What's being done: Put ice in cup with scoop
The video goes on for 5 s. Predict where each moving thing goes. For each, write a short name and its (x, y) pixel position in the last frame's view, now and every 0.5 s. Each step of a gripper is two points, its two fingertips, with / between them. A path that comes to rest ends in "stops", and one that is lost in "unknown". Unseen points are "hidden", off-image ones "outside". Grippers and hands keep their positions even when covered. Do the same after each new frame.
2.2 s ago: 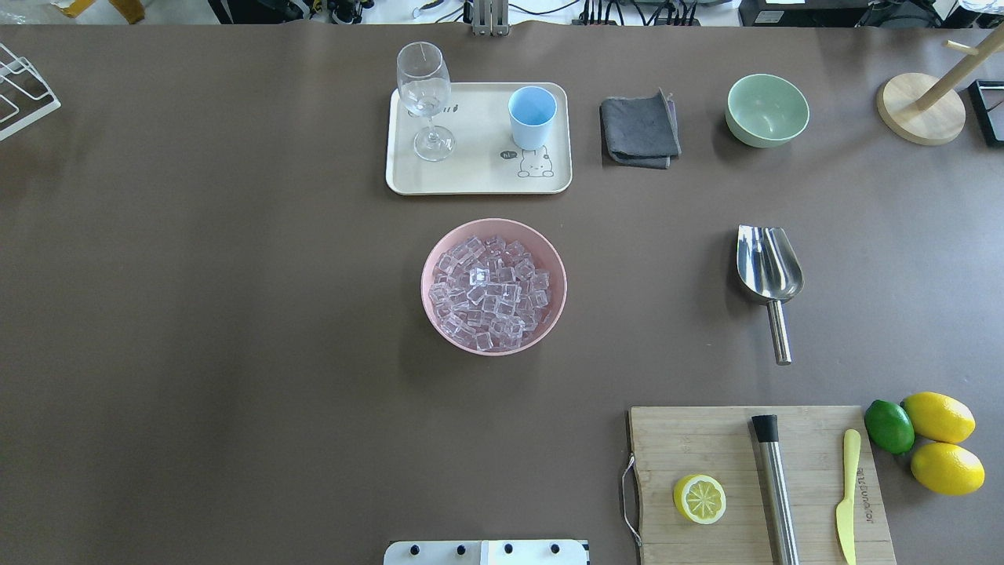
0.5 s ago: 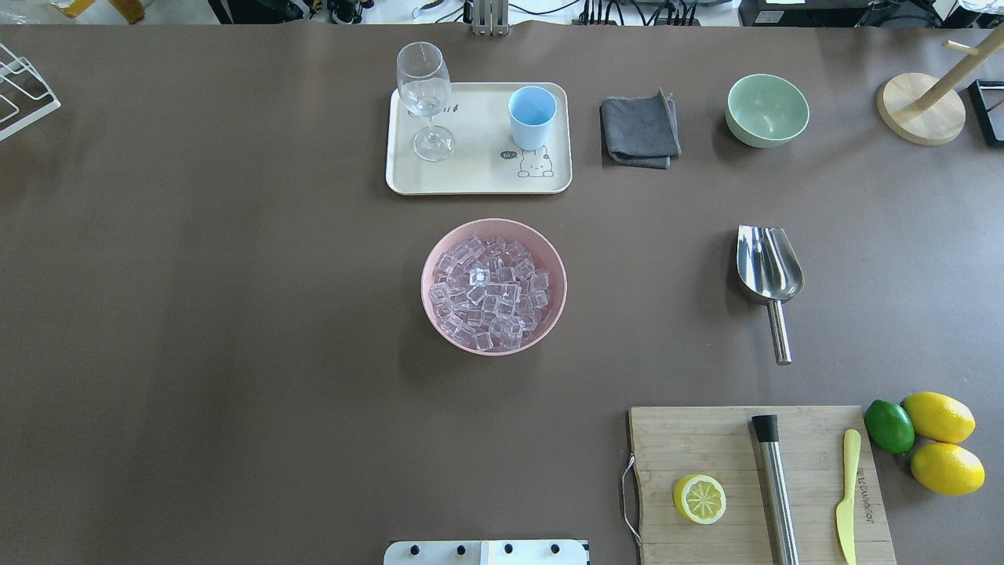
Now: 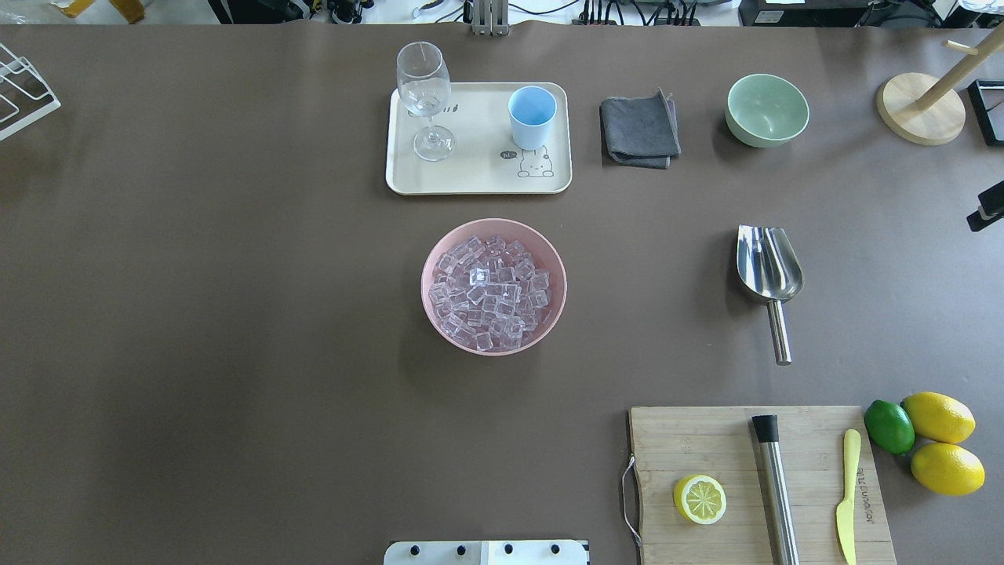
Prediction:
metal scoop: (770, 278) (770, 278) (770, 278) (770, 278) (770, 278) (770, 278) (770, 277) (774, 262) (774, 239) (744, 231) (734, 234)
robot's left gripper: outside (23, 251)/(74, 267) (157, 266)/(188, 299) (219, 279)/(236, 323) (319, 294)/(327, 348) (345, 281)/(350, 335) (377, 262)/(380, 314) (398, 262)/(393, 317) (406, 265)/(403, 321) (419, 266)/(419, 322) (439, 274)/(439, 330)
robot's right gripper: (964, 228)/outside (858, 263)/(923, 266) (776, 316)/(839, 318) (749, 333)/(809, 336) (744, 338)/(803, 340) (748, 341)/(796, 343) (762, 344)/(775, 344) (768, 336)/(783, 336) (792, 315)/(806, 310) (800, 292)/(809, 281) (818, 263)/(821, 247)

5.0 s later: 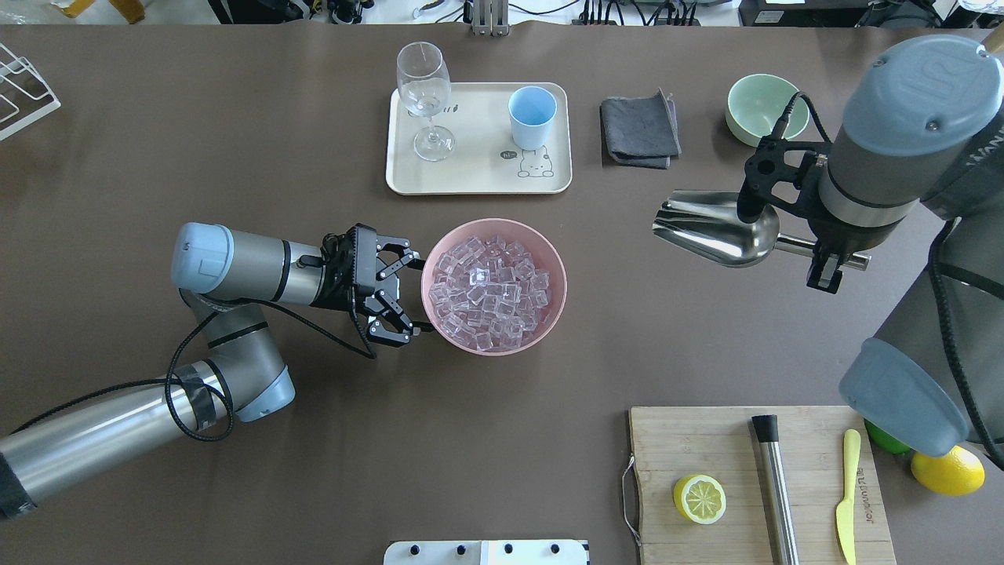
metal scoop: (734, 234) (710, 221) (681, 219) (639, 233) (610, 248) (579, 254) (576, 252) (588, 251) (591, 248) (589, 247) (577, 248)
robot's right gripper: (818, 262)/(820, 247) (790, 224)/(789, 209) (733, 218)/(731, 202) (714, 240)/(712, 226) (690, 256)/(688, 242) (664, 249)/(663, 235) (663, 246)/(662, 232) (681, 250)/(680, 236) (690, 247)/(689, 232) (680, 244)/(679, 229) (666, 243)/(666, 228)

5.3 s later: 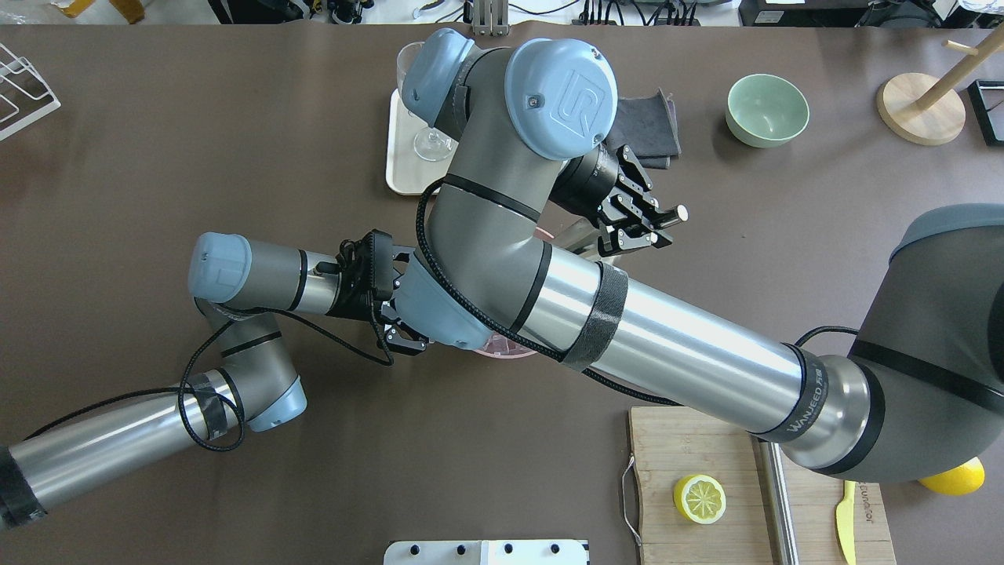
metal scoop: (571, 248) (562, 252) (555, 254) (548, 255) (543, 254) (555, 250) (577, 251) (565, 254) (554, 256) (551, 262) (568, 274)
pink bowl of ice: (505, 289) (504, 288) (504, 287) (506, 284) (514, 277) (516, 275) (512, 278) (514, 275) stops
robot's right gripper: (664, 244)/(665, 229) (655, 250)/(655, 235) (647, 251)/(647, 237) (634, 252)/(635, 238) (625, 256)/(628, 242) (634, 263)/(637, 249) (643, 267)/(646, 253) (638, 267)/(643, 253) (622, 274)/(627, 260) (615, 290)/(621, 277) (644, 303)/(649, 288)

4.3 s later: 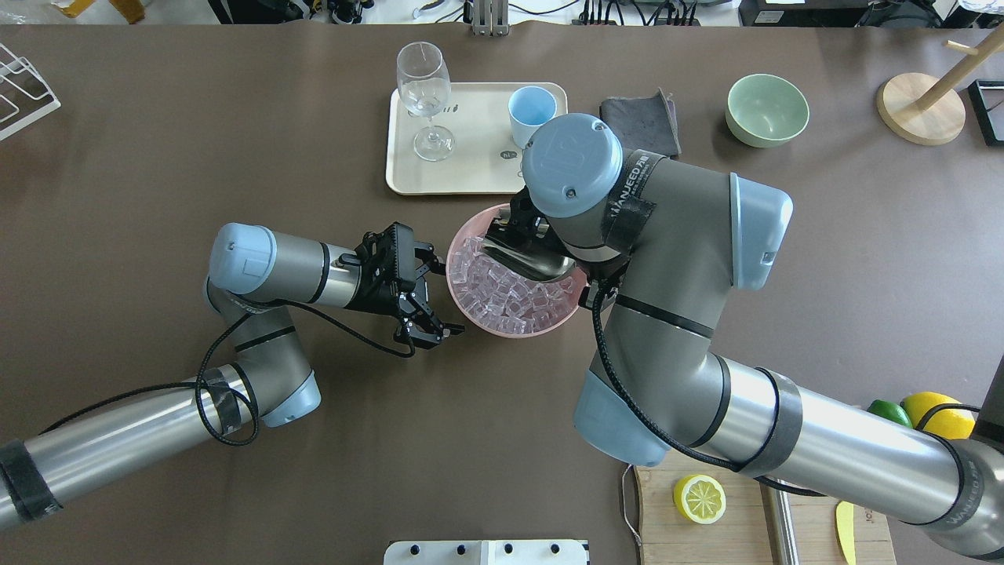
metal scoop: (546, 257) (562, 270) (584, 289) (578, 287) (571, 285) (565, 283) (561, 277) (550, 269) (546, 257) (548, 243) (581, 182)
clear ice cube: (499, 267) (499, 267) (499, 267) (501, 268) (502, 269) (503, 270) (502, 264) (500, 251) (499, 239) (498, 219) (549, 170)
robot's right gripper: (615, 287)/(621, 273) (629, 298)/(635, 284) (667, 310)/(671, 296) (664, 310)/(667, 295) (649, 305)/(652, 291) (634, 300)/(638, 286) (621, 297)/(626, 284) (628, 299)/(633, 286) (618, 296)/(624, 283) (607, 291)/(614, 278) (640, 272)/(649, 259)

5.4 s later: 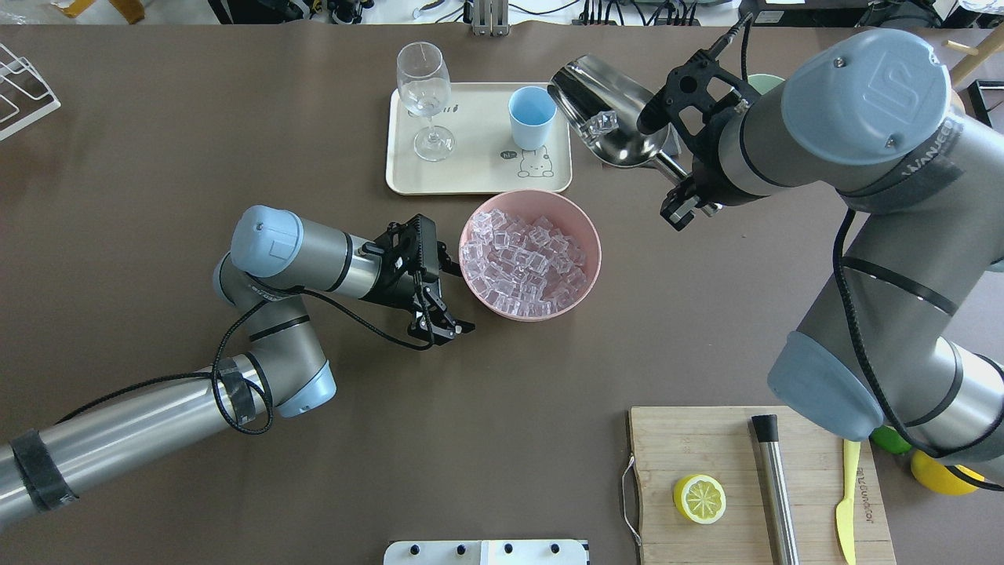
metal scoop: (615, 121) (634, 109) (631, 116) (626, 124) hidden (592, 119) (592, 118) (626, 115) (753, 108) (869, 129) (930, 168)
clear ice cube: (602, 122) (637, 129) hidden hidden hidden hidden hidden hidden hidden hidden hidden
robot's left gripper: (466, 277)/(470, 329) (448, 272)/(452, 325) (407, 267)/(412, 320) (353, 246)/(366, 299) (291, 220)/(316, 264) (204, 215)/(239, 256) (48, 210)/(95, 240) outside outside outside outside
robot's right gripper: (672, 199)/(683, 187) (671, 185)/(683, 176) (665, 192)/(678, 185) (652, 180)/(666, 173) (629, 161)/(642, 154) (638, 166)/(651, 158) (642, 166)/(654, 158) (659, 152)/(671, 143) (787, 156)/(801, 146) (936, 199)/(953, 191) (959, 254)/(976, 250)

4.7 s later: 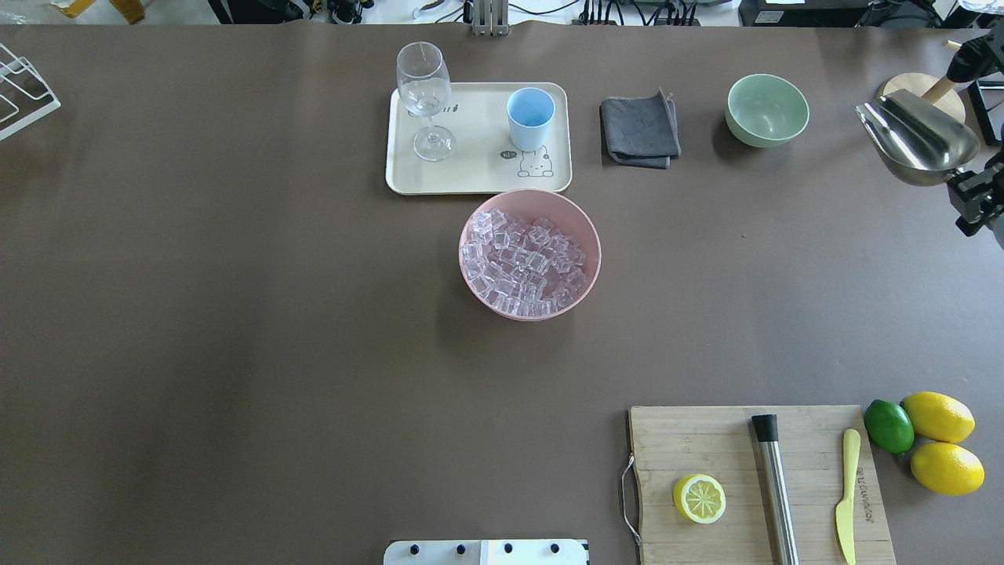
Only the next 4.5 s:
metal scoop: (929, 146) (917, 188) (850, 225) (827, 256) (828, 265) stops
robot's right gripper: (962, 232)/(980, 226) (935, 259)/(951, 257) (844, 297)/(858, 296) (827, 322)/(841, 322) (829, 330)/(843, 330) (825, 331)/(839, 331) (805, 327)/(852, 327) (814, 290)/(874, 294) (965, 204)/outside outside

